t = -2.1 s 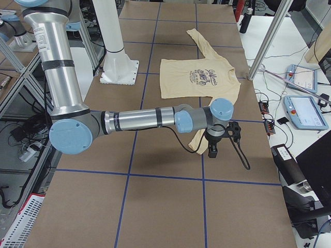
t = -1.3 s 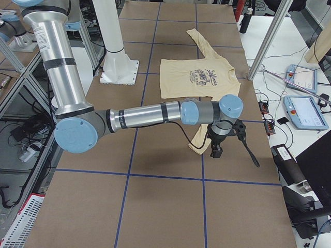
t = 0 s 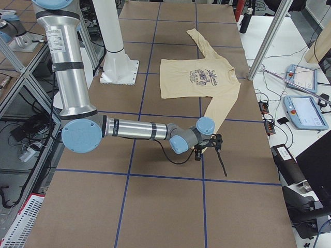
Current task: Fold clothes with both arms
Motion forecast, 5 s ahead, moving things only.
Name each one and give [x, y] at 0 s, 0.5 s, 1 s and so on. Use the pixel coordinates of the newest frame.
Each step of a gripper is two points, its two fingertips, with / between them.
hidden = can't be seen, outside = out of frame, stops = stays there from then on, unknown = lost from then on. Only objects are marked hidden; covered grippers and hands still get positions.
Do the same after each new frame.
pale yellow long-sleeved shirt: [203, 82] [203, 82] [203, 82] [203, 81] [203, 81] [203, 81] [202, 78] [201, 76] stops
robot's left gripper: outside/[194, 2] outside/[194, 3] outside/[194, 3] outside/[194, 3] outside/[193, 3] outside/[193, 3] outside/[193, 2] outside/[192, 3] [193, 1]/[192, 4] [192, 12]/[189, 15] [194, 19]/[191, 22]
robot's right gripper: [198, 144]/[196, 158] [201, 144]/[200, 155] [202, 145]/[201, 155] [201, 148]/[201, 156] [201, 151]/[201, 151] [210, 124]/[210, 124] [215, 78]/[215, 78] [217, 50]/[217, 50] [211, 40]/[210, 42] [212, 35]/[209, 44] [210, 48]/[205, 58]

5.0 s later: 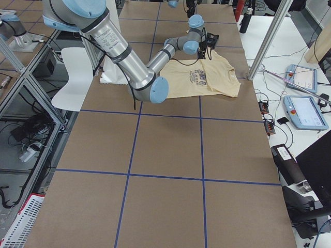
robot's left gripper: [193, 18]/[190, 21] [198, 24]/[195, 27] [197, 26]/[195, 28] [196, 26]/[195, 28] [196, 27]/[195, 29] [195, 28]/[194, 29] [194, 29]/[194, 29] [194, 29]/[194, 29] [198, 42]/[198, 42] [202, 61]/[202, 61] [204, 71]/[205, 71]
robot's right gripper: [211, 45]/[206, 56] [200, 70]/[196, 83] [197, 84]/[193, 97] [197, 85]/[193, 98] [197, 85]/[193, 98] [197, 86]/[193, 98] [197, 86]/[193, 99] [197, 87]/[193, 99] [198, 97]/[194, 110] [203, 116]/[201, 129] [204, 118]/[202, 132]

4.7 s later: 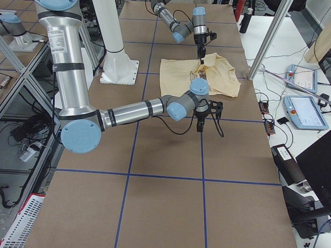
robot's left gripper: [203, 66]/[203, 66] [204, 71]/[206, 71] [201, 63]/[204, 62] [198, 44]/[200, 42] [197, 33]/[197, 31] [197, 33]/[197, 31] [197, 33]/[197, 32] [196, 34]/[196, 32] [196, 35]/[196, 33] [186, 41]/[187, 41] [166, 52]/[167, 54]
robot's right gripper: [204, 118]/[201, 132] [204, 116]/[201, 130] [194, 101]/[188, 113] [177, 93]/[169, 104] [167, 91]/[160, 101] [165, 90]/[158, 99] [165, 90]/[159, 99] [165, 92]/[160, 99] [164, 95]/[164, 95] [162, 93]/[162, 93] [158, 92]/[158, 92]

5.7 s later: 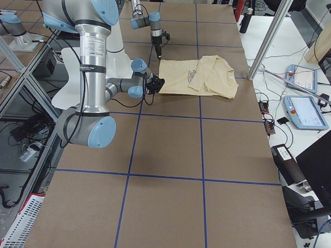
pale yellow long-sleeved shirt: [198, 78] [198, 78] [198, 78] [197, 77] [192, 76] [186, 76] [186, 76] [190, 76] [198, 77] [200, 78] [202, 78]
robot's left gripper: [159, 58]/[160, 60] [159, 59]/[160, 61] [160, 61]/[160, 61] [162, 59]/[162, 59] [159, 51]/[159, 51] [152, 45]/[152, 45] [151, 42]/[151, 42] [167, 45]/[167, 45] [191, 44]/[191, 44] [203, 46]/[203, 46] [212, 52]/[212, 52]
robot's right gripper: [157, 92]/[157, 92] [157, 92]/[157, 92] [157, 92]/[157, 92] [157, 93]/[157, 93] [155, 91]/[155, 91] [148, 85]/[148, 85] [145, 82]/[145, 82] [165, 84]/[165, 84] [196, 87]/[195, 87] [211, 89]/[211, 89] [218, 92]/[218, 92]

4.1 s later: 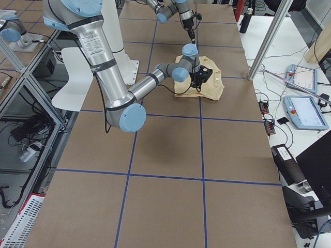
pale yellow long-sleeved shirt: [199, 78] [200, 78] [202, 78] [202, 78] [202, 78] [202, 78] [202, 78] [202, 78] [202, 78] [190, 80] [179, 82]
robot's left gripper: [195, 44]/[195, 44] [205, 48]/[205, 48] [213, 52]/[213, 52] [216, 47]/[218, 48] [216, 38]/[218, 40] [216, 35]/[218, 36] [216, 35]/[217, 36] [216, 35]/[217, 36] [216, 35]/[217, 36] [213, 36]/[214, 37] [203, 40]/[205, 40]
robot's right gripper: [200, 88]/[200, 88] [213, 89]/[213, 89] [218, 93]/[218, 93] [229, 88]/[226, 93] [216, 83]/[209, 93] [196, 85]/[188, 94] [191, 87]/[184, 96] [189, 92]/[185, 97] [185, 94]/[185, 94] [165, 83]/[165, 84] [146, 75]/[144, 77]

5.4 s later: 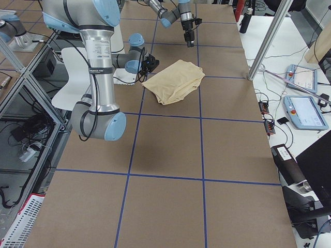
pale yellow long-sleeved shirt: [175, 82] [175, 82] [175, 82] [175, 82] [176, 81] [178, 80] [180, 79] [186, 76] [190, 74] stops
robot's left gripper: [188, 49]/[191, 49] [180, 55]/[182, 57] [176, 59]/[179, 60] [177, 60]/[178, 61] [178, 60]/[179, 62] [180, 61]/[180, 62] [190, 57]/[190, 57] [210, 56]/[210, 57] [215, 53]/[216, 55] stops
robot's right gripper: [155, 70]/[148, 76] [176, 74]/[167, 83] [181, 77]/[173, 86] [182, 79]/[174, 88] [182, 80]/[174, 89] [182, 81]/[174, 90] [181, 82]/[173, 91] [180, 79]/[172, 88] [175, 75]/[168, 84] [167, 77]/[158, 84] [167, 78]/[159, 85]

